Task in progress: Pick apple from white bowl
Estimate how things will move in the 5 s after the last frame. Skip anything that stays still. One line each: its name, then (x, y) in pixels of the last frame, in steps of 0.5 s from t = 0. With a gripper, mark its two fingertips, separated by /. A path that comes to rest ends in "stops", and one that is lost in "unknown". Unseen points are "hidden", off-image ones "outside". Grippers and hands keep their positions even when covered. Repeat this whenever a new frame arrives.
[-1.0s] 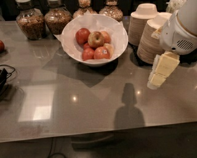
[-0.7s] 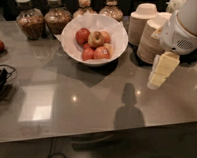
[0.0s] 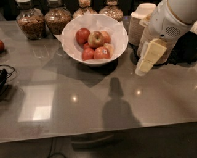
robot gripper: (139, 73)/(141, 23) (127, 62)/(130, 12) (116, 56)/(116, 7) (110, 55)/(117, 9) (104, 52)/(113, 13) (99, 47)/(108, 18) (96, 47)/(106, 20) (92, 44)/(102, 21) (87, 42)/(98, 23) (87, 48)/(99, 28) (87, 51)/(99, 29)

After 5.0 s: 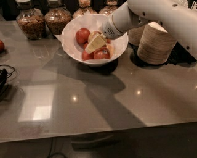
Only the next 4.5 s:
red-green apple: (96, 39) (96, 39) (96, 39) (96, 39) (96, 39) (96, 39) (96, 39) (100, 35) (104, 31) (102, 33)
robot gripper: (87, 51)/(99, 29) (88, 52)/(100, 30) (89, 52)/(101, 30) (90, 50)/(101, 31) (92, 49)/(100, 32) (93, 48)/(100, 32) (93, 48)/(101, 31) (97, 44)/(105, 27) (102, 40)/(109, 23) (101, 42)/(106, 25)

